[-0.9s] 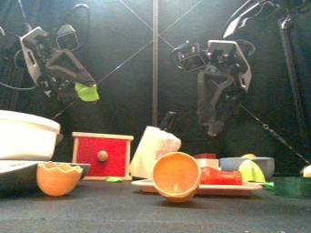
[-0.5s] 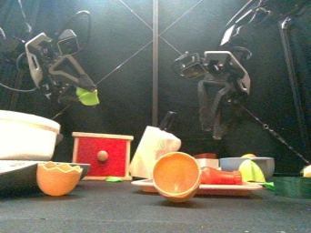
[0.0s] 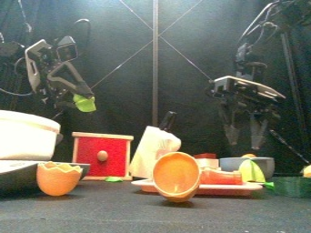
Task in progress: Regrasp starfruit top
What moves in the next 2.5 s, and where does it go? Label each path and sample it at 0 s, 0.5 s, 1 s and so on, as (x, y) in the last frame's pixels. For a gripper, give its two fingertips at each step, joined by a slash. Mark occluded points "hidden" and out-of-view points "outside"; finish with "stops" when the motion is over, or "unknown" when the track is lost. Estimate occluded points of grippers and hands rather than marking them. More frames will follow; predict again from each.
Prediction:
pointed green toy starfruit piece: (251, 172) (251, 172) (251, 172) (252, 172) (250, 170) (245, 166)
robot's left gripper: (87, 104)/(85, 88) (85, 105)/(84, 89) (83, 107)/(82, 90) stops
robot's right gripper: (234, 133)/(258, 139) (235, 139)/(265, 145) (245, 164)/(276, 164) (239, 163)/(267, 161) (242, 165)/(264, 163) (234, 151)/(257, 151)

